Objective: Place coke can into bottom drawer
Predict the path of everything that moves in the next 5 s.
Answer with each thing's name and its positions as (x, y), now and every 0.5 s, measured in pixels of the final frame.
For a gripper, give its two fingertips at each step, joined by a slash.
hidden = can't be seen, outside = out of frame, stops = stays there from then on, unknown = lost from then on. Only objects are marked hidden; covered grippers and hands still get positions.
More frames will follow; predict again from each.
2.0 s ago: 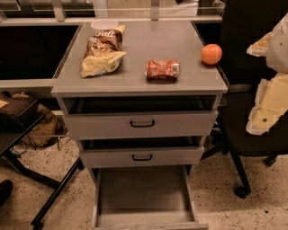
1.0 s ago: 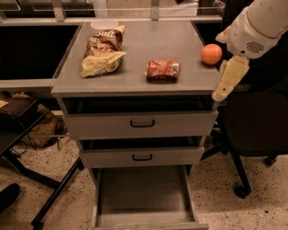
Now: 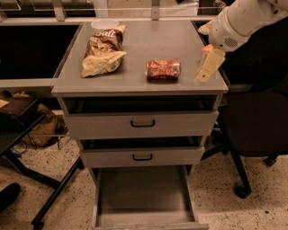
red coke can: (163, 69) (163, 69) (163, 69) (163, 69) (162, 69) (160, 68) (163, 66) (163, 87) (161, 104) (158, 120) (155, 135)
robot gripper: (198, 83)/(199, 31) (188, 83)/(190, 33) (178, 83)/(181, 36) (165, 85)/(165, 48) (160, 83)/(159, 55) (160, 80)/(159, 58) (164, 80)/(164, 57) (164, 102)/(164, 78) (162, 120)/(163, 95) (158, 135)/(159, 110) (155, 150)/(156, 126)

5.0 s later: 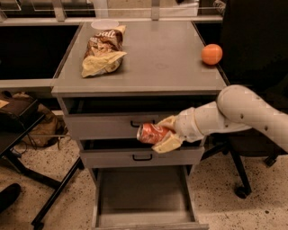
red coke can: (155, 135) (152, 146) (149, 154) (145, 170) (144, 176) (143, 176) (144, 176) (145, 178) (145, 181) (146, 185) (148, 191)
robot gripper: (155, 150)/(156, 126) (152, 160)/(153, 137) (149, 168)/(151, 146) (144, 182)/(147, 162) (142, 187)/(147, 169) (142, 188)/(146, 170) (142, 186)/(148, 170) (143, 189)/(148, 173) (143, 191)/(149, 176) (144, 195)/(150, 180) (146, 200)/(151, 187)

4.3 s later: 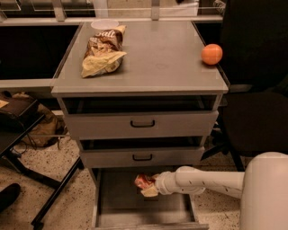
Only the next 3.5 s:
red coke can: (146, 183) (147, 189) (149, 195) (149, 195) (147, 198) stops
robot gripper: (143, 193)/(149, 178) (145, 199)/(151, 185) (147, 204)/(152, 191) (146, 204)/(152, 191) (144, 207)/(150, 194) stops

